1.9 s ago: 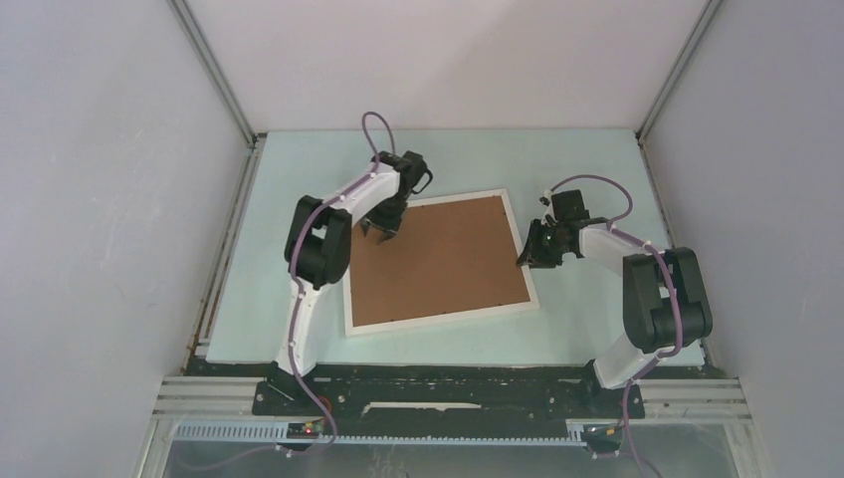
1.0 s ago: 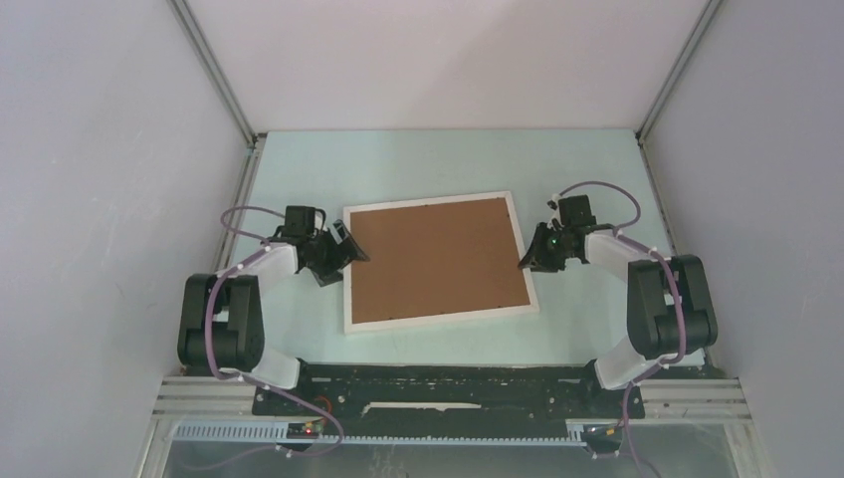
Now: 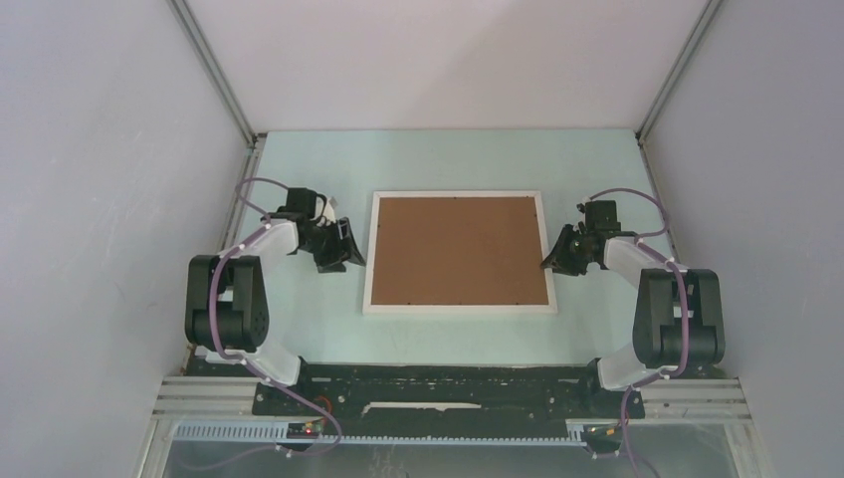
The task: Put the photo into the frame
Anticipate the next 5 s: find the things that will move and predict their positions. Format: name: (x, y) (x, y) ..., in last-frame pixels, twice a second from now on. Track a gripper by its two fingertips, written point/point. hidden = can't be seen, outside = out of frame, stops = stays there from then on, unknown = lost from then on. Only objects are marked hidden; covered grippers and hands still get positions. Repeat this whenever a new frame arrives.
robot's left gripper: (346, 269)/(364, 263) (357, 271)/(372, 266) (357, 271)/(371, 266) (356, 274)/(372, 268) (358, 273)/(374, 269) (360, 273)/(375, 271) (363, 267)/(388, 267) (358, 258)/(385, 250) (363, 261)/(380, 255) (367, 257)/(377, 253) (377, 201)/(385, 198)
robot's right gripper: (545, 266)/(551, 268) (544, 266)/(550, 268) (544, 266)/(549, 268) (544, 266)/(549, 268) (543, 266)/(549, 268) (543, 266)/(549, 268) (541, 266)/(548, 268) (541, 255)/(555, 264) (538, 193)/(549, 200) (531, 206)/(538, 210) (497, 284)/(505, 287)

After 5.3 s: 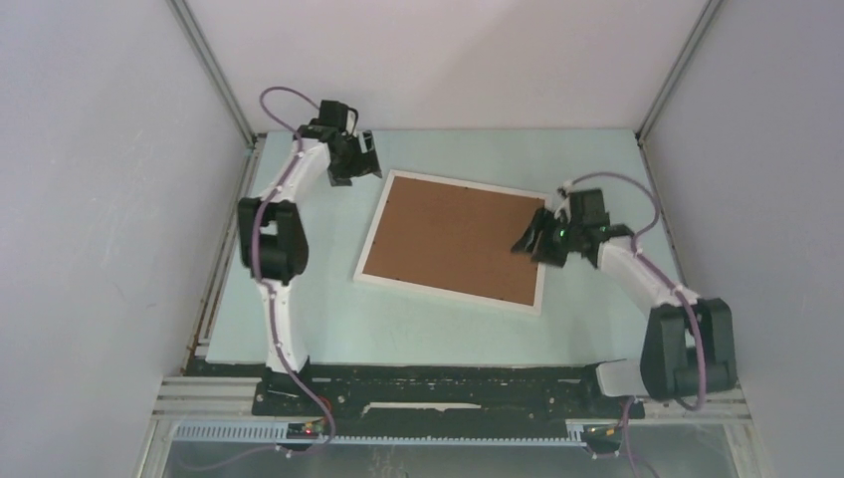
white picture frame with brown backing: (456, 239) (456, 239) (462, 256) (445, 257) stops
robot's left gripper: (353, 183)/(380, 174) (390, 300)/(418, 287) (401, 300)/(425, 280) (368, 249)/(391, 233) (369, 249)/(382, 242) (369, 249)/(382, 242) (369, 249)/(383, 241) (361, 277)/(379, 266) (373, 305)/(384, 300) stops
robot's right gripper: (514, 249)/(531, 257) (531, 165)/(547, 174) (524, 213)/(537, 221) (507, 267)/(522, 273) (510, 285)/(522, 289) (522, 303)/(529, 308) (520, 304)/(522, 306) (525, 302)/(530, 306) (523, 308)/(526, 310) stops

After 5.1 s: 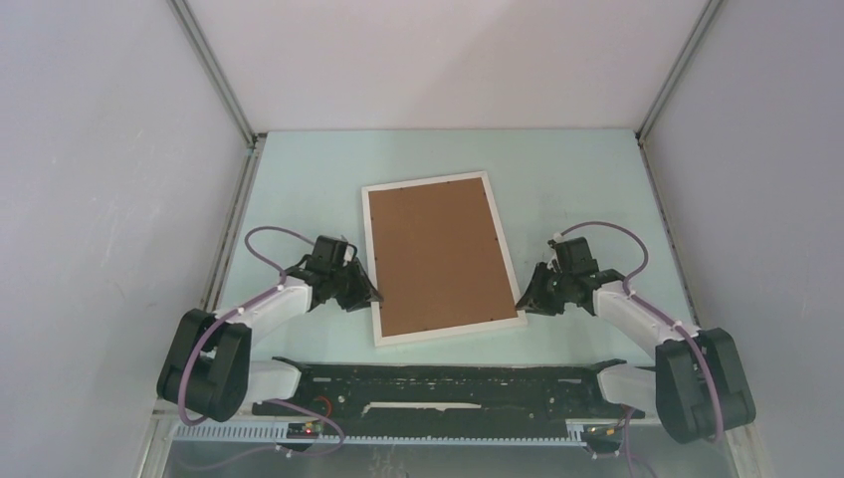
robot's left gripper: (375, 302)/(382, 298) (370, 298)/(377, 293) (357, 286)/(383, 275) (394, 286)/(421, 296) (449, 300)/(472, 333) (411, 270)/(444, 288) (335, 299)/(363, 281) (391, 295)/(419, 284) (452, 308)/(475, 307) (425, 301)/(447, 302) (436, 307)/(450, 310)
robot's right gripper: (517, 307)/(522, 309) (512, 308)/(518, 309) (502, 297)/(520, 302) (506, 287)/(507, 287) (504, 269)/(504, 269) (486, 277)/(510, 278) (496, 289)/(520, 294) (490, 241)/(512, 246) (510, 208)/(535, 212) (507, 306)/(518, 313) (507, 296)/(513, 300)

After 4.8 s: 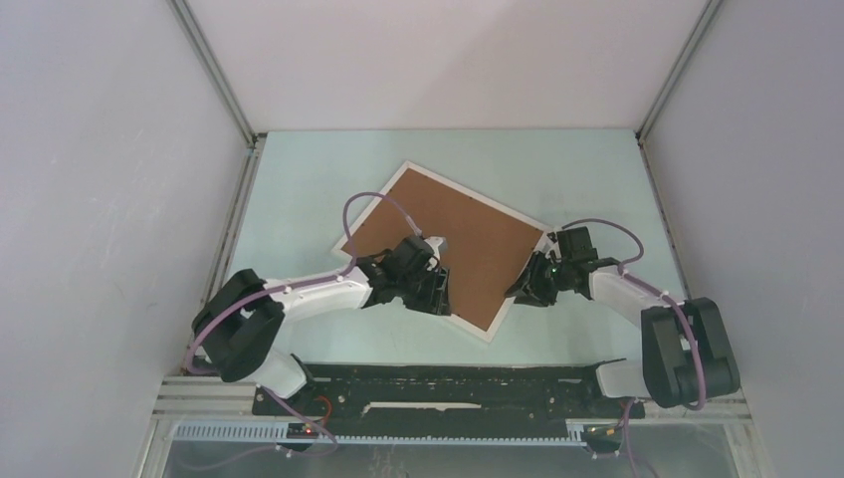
white picture frame with brown backing: (443, 248) (442, 247) (440, 247) (439, 247) (439, 247) (437, 246) (433, 247) (430, 247) stops
robot's left gripper: (435, 307)/(450, 310) (439, 306)/(452, 309) (444, 305)/(455, 308) (448, 306)/(457, 308) (441, 308)/(451, 311) (437, 298)/(460, 309) (438, 291)/(463, 318) (453, 316)/(463, 354) (438, 309)/(456, 346) (429, 308)/(448, 345) (432, 321)/(444, 359)
robot's right gripper: (507, 294)/(514, 299) (507, 296)/(512, 300) (505, 296)/(510, 297) (507, 298)/(512, 298) (504, 291)/(528, 292) (511, 272)/(520, 276) (513, 277)/(513, 277) (512, 272)/(512, 272) (492, 274)/(510, 285) (490, 294)/(493, 295) (492, 294)/(492, 294)

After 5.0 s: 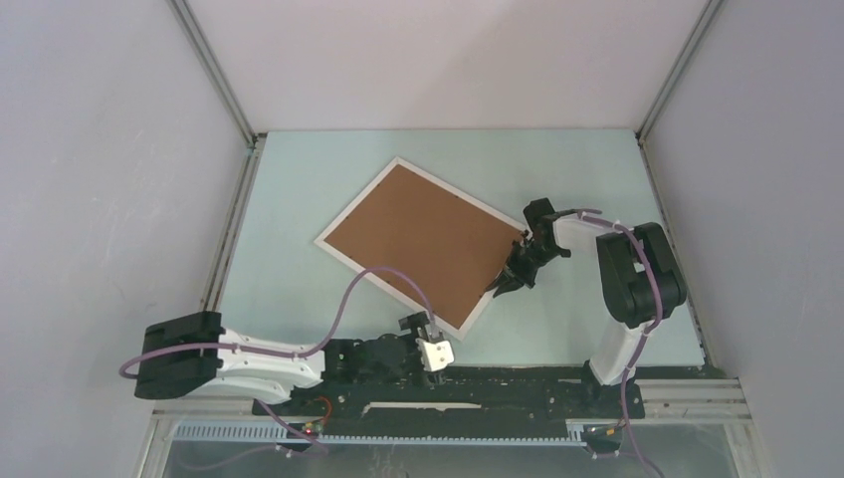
robot's left gripper: (433, 322)/(445, 360) (449, 324)/(457, 360) (436, 295)/(460, 327) (392, 296)/(421, 290) (395, 314)/(416, 290) (390, 308)/(406, 280) (371, 307)/(388, 279) (336, 307)/(352, 277) (323, 311)/(338, 280) (323, 312)/(338, 280) (347, 301)/(356, 274)
robot's right gripper: (492, 294)/(492, 294) (497, 298)/(497, 298) (503, 225)/(528, 229) (500, 205)/(517, 202) (501, 221)/(514, 219) (510, 230)/(510, 230) (449, 260)/(469, 251) (424, 318)/(440, 308) (427, 324)/(438, 315) (434, 323)/(437, 320) (426, 317)/(430, 315)

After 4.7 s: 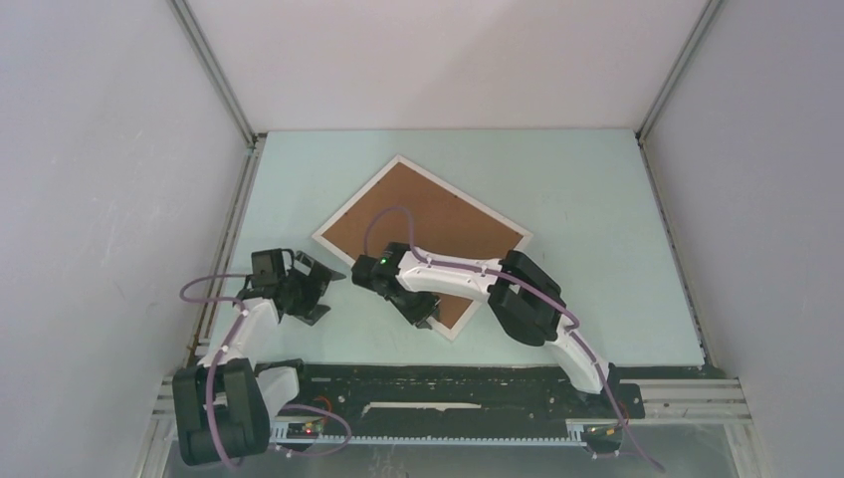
white picture frame with brown backing: (423, 246) (419, 243) (419, 240) (414, 236) (394, 236) (373, 237) (355, 216) (396, 185) (414, 193) (419, 192) (425, 192)
robot's left gripper: (328, 307)/(342, 277) (359, 299)/(367, 274) (378, 283)/(380, 269) (374, 265)/(374, 259) (352, 246)/(354, 239) (342, 239)/(344, 231) (336, 215)/(342, 193) (288, 173)/(311, 148) (293, 190)/(318, 167) (299, 195)/(324, 172) (279, 184)/(310, 166)
robot's right gripper: (434, 322)/(437, 318) (424, 316)/(428, 314) (424, 316)/(427, 313) (413, 317)/(439, 297) (440, 332)/(458, 295) (416, 309)/(430, 278) (432, 250)/(438, 238) (471, 182)/(474, 176) (488, 188)/(489, 191) (498, 166)/(504, 178) (539, 148)/(573, 158)

